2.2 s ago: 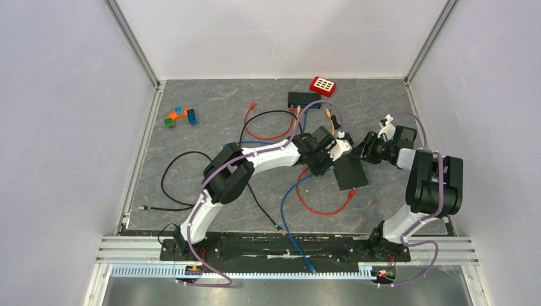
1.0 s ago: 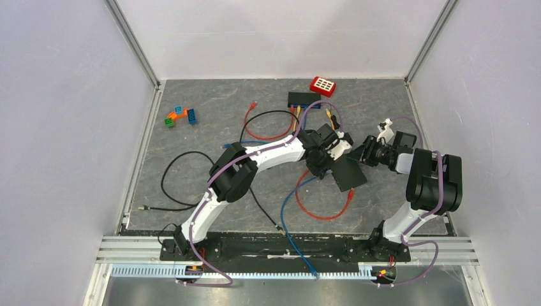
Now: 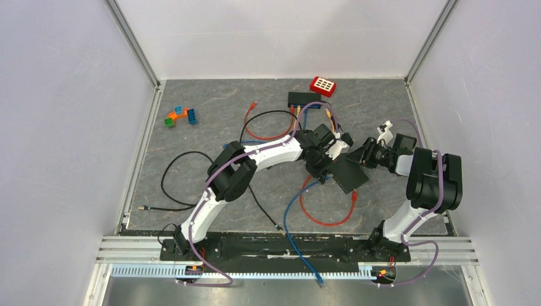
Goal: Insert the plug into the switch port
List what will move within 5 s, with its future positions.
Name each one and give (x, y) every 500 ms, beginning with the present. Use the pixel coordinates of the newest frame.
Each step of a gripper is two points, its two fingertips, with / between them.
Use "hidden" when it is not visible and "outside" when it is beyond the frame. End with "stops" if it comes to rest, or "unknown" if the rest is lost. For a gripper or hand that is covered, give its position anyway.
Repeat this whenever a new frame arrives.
blue ethernet cable: (301, 227) (304, 231) (307, 237) (311, 240) (318, 241) stops

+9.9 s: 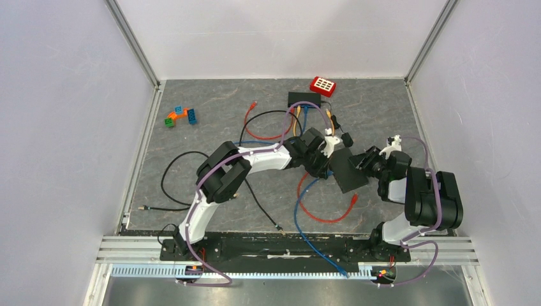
dark gray network switch: (347, 170) (348, 163) (346, 163) (346, 163) (350, 162) (356, 160) stops
blue ethernet cable: (314, 225) (311, 214) (311, 213) (311, 213) (309, 208) (306, 198) (306, 186) (303, 182) stops
red ethernet cable: (324, 197) (323, 185) (322, 184) (322, 184) (324, 181) (328, 177) (328, 173) stops
robot's left gripper: (326, 177)/(326, 177) (330, 163)/(332, 166) (311, 167)/(315, 171) (287, 190)/(292, 194) (292, 191)/(293, 191) (297, 170)/(297, 170) (288, 150)/(296, 154) (231, 141)/(245, 144) (208, 170)/(219, 170) (219, 180)/(229, 180) (224, 174)/(236, 174)
robot's right gripper: (348, 158)/(353, 161) (349, 150)/(355, 154) (356, 157)/(365, 163) (355, 159)/(364, 163) (353, 158)/(363, 162) (353, 156)/(362, 160) (352, 154)/(362, 156) (336, 153)/(346, 153) (334, 151)/(344, 151) (333, 152)/(343, 152) (320, 157)/(329, 153)

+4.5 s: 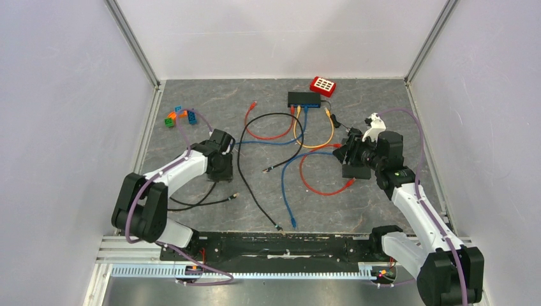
black ethernet cable: (187, 186) (187, 186) (187, 186) (187, 186) (187, 185) (192, 178) (216, 150) (226, 146) (234, 148) stops
robot's left gripper: (219, 180)/(229, 180) (223, 174)/(235, 174) (199, 162)/(217, 156) (188, 171)/(204, 159) (191, 174)/(206, 162) (198, 168)/(213, 160) (209, 145)/(223, 146) (248, 149)/(255, 165) (263, 156)/(264, 169) (267, 163)/(267, 170) (268, 166)/(268, 167)
robot's right gripper: (333, 152)/(343, 152) (319, 157)/(328, 153) (270, 190)/(273, 177) (234, 195)/(232, 182) (236, 198)/(235, 191) (237, 197)/(237, 197) (253, 167)/(253, 167) (268, 166)/(268, 166) (273, 168)/(273, 168) stops

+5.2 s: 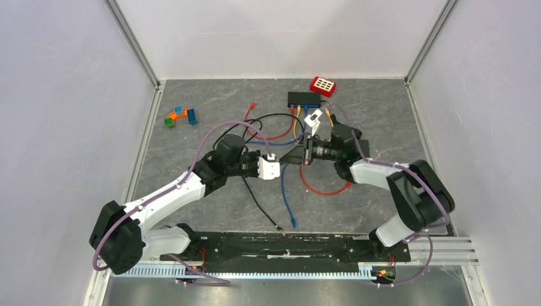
blue ethernet cable: (303, 182) (303, 182) (303, 182) (302, 183) (297, 189) (294, 194) (294, 194) (295, 195) stops
red ethernet cable: (325, 170) (325, 170) (325, 170) (324, 171) (321, 174) (320, 177) stops
black ethernet cable: (237, 148) (241, 150) (254, 153) (265, 156) (270, 159) (274, 161) stops
robot's left gripper: (269, 161)/(269, 162) (277, 155)/(277, 156) (309, 164)/(309, 165) (313, 172)/(314, 173) (316, 177)/(317, 178) (323, 175)/(323, 176) stops
robot's right gripper: (281, 159)/(282, 159) (334, 136)/(344, 136) (365, 151)/(376, 154) (356, 149)/(364, 149) (344, 150)/(353, 148) (346, 155)/(355, 155) stops

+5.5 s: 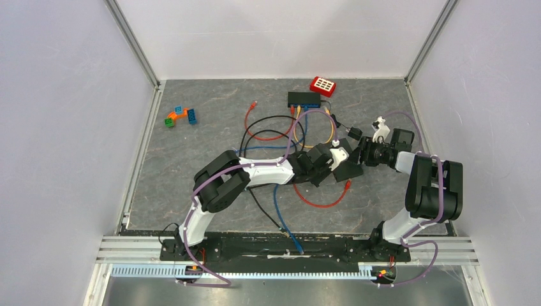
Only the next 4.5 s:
dark gray network switch: (344, 161) (343, 161) (342, 160) (340, 160) (339, 162) (339, 165) (338, 159) (334, 157) stops
blue ethernet cable: (295, 199) (295, 199) (296, 201) (297, 203) (296, 203) (295, 202) (291, 192) (287, 187) stops
red ethernet cable: (320, 181) (320, 181) (320, 182) (320, 183) (318, 184) (316, 184) (312, 175) (307, 171) stops
black ethernet cable: (275, 162) (275, 162) (275, 163) (275, 164) (274, 165) (273, 165) (271, 160) (267, 154) stops
robot's left gripper: (322, 177)/(323, 178) (323, 178)/(324, 179) (325, 176)/(326, 177) (326, 176)/(327, 176) (326, 176)/(326, 177) (322, 177)/(323, 178) (320, 172)/(320, 173) (315, 162)/(318, 167) (304, 149)/(312, 162) (264, 126)/(282, 138)
robot's right gripper: (346, 158)/(354, 159) (346, 160)/(353, 160) (345, 159)/(352, 159) (344, 160)/(351, 160) (342, 161)/(349, 161) (345, 165)/(350, 168) (345, 164)/(350, 167) (339, 164)/(344, 167) (345, 150)/(356, 153) (352, 142)/(376, 141)

